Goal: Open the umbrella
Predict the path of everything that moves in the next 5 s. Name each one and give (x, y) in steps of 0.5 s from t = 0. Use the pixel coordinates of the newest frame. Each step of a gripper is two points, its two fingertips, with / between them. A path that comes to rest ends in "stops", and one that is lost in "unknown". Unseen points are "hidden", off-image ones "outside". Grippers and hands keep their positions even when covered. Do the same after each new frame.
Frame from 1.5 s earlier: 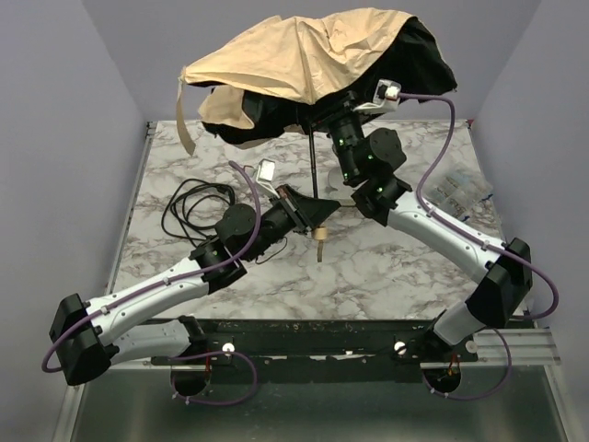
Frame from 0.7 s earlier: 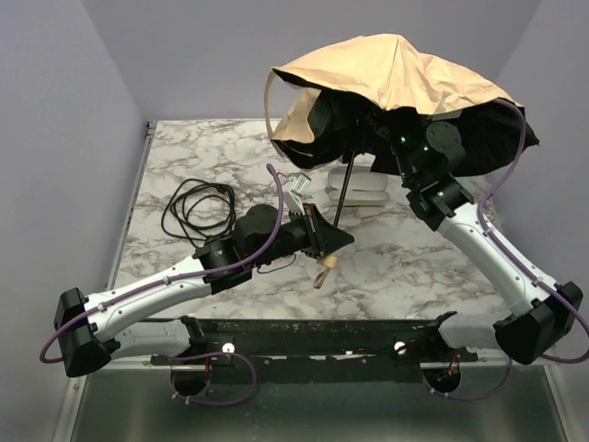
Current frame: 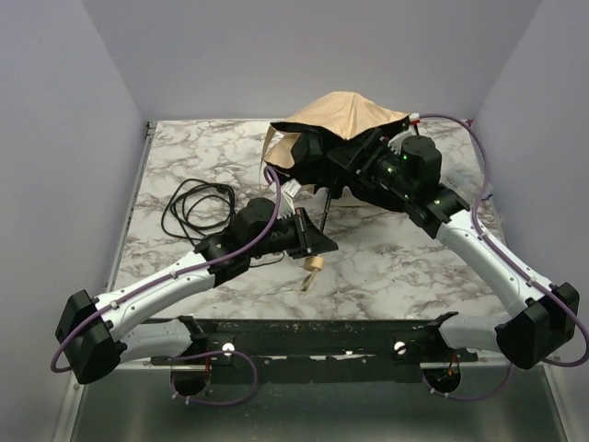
beige and black umbrella: (342, 152) (338, 152) (333, 152) (326, 148) (314, 123) (301, 96) (301, 76) (327, 71) (372, 77) (380, 103) (386, 130)
robot's left gripper: (336, 245)/(337, 245) (337, 239)/(338, 239) (337, 242)/(338, 242) (336, 242)/(337, 242) (340, 219)/(341, 219) (341, 209)/(342, 208) (345, 192)/(346, 192) (365, 220)/(366, 221) (372, 224)/(373, 225) (361, 273)/(363, 273) (351, 244)/(352, 244)
robot's right gripper: (330, 153)/(344, 164) (332, 173)/(338, 179) (329, 171)/(332, 174) (325, 167)/(326, 169) (320, 130)/(322, 132) (314, 117)/(317, 118) (311, 94)/(313, 95) (341, 109)/(341, 109) (357, 107)/(356, 107) (432, 108)/(432, 110) (419, 133)/(426, 151)

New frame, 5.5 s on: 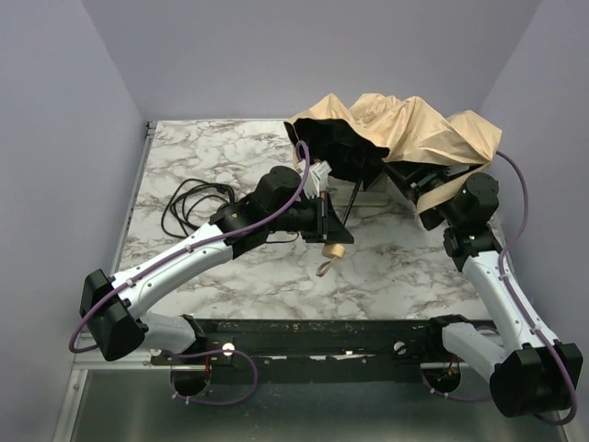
beige and black umbrella: (390, 146) (385, 144) (379, 145) (374, 129) (391, 78) (399, 77) (474, 64) (506, 85) (480, 87) (410, 90) (370, 108)
robot's left gripper: (352, 238)/(353, 238) (357, 235)/(358, 235) (355, 235)/(356, 234) (357, 228)/(358, 228) (380, 215)/(381, 215) (378, 211)/(379, 211) (355, 283)/(355, 283) (338, 309)/(340, 310) (317, 243)/(341, 265) (321, 202)/(349, 224) (340, 212)/(354, 221)
robot's right gripper: (384, 156)/(386, 168) (360, 159)/(360, 165) (362, 151)/(362, 155) (360, 138)/(360, 142) (389, 77)/(389, 82) (392, 73)/(393, 77) (471, 11)/(472, 17) (490, 21)/(490, 25) (440, 40)/(440, 43) (384, 64)/(384, 66) (364, 75)/(364, 76)

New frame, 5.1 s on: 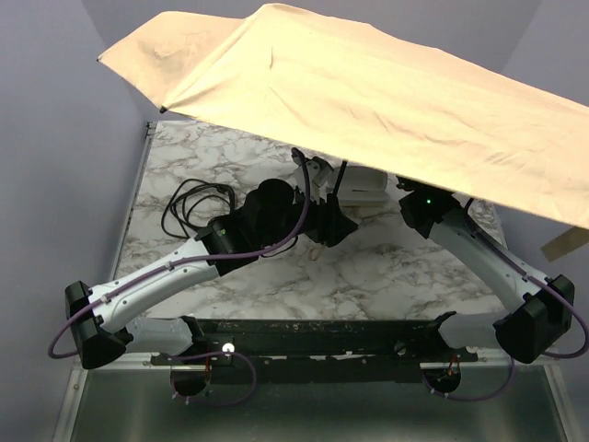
beige and black umbrella: (364, 112) (348, 110) (339, 107) (301, 130) (262, 162) (242, 177) (252, 187) (261, 191) (269, 195) (274, 190) (278, 185)
robot's left gripper: (342, 214)/(356, 224) (333, 222)/(347, 230) (320, 218)/(335, 223) (297, 218)/(325, 226) (241, 233)/(272, 240) (228, 251)/(258, 257) (230, 251)/(261, 257) (235, 249)/(267, 254) (250, 235)/(281, 236) (269, 204)/(278, 203) (272, 191)/(293, 190)
robot's right gripper: (362, 76)/(362, 78) (331, 85)/(334, 91) (314, 127)/(318, 130) (291, 141)/(292, 141) (243, 155)/(244, 155) (223, 160)/(225, 159) (241, 182)/(262, 172) (270, 206)/(292, 194) (292, 224)/(314, 213) (313, 244)/(336, 234) (320, 243)/(345, 235)

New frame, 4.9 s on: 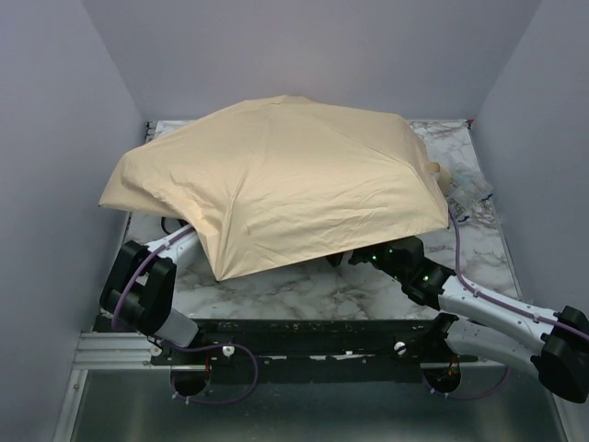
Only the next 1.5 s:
robot's left gripper: (278, 188)/(287, 188) (265, 220)/(292, 220) (266, 236)/(291, 242) (261, 235)/(286, 242)
robot's right gripper: (318, 243)/(341, 235) (325, 242)/(351, 235) (335, 246)/(360, 239) (338, 248)/(362, 241)

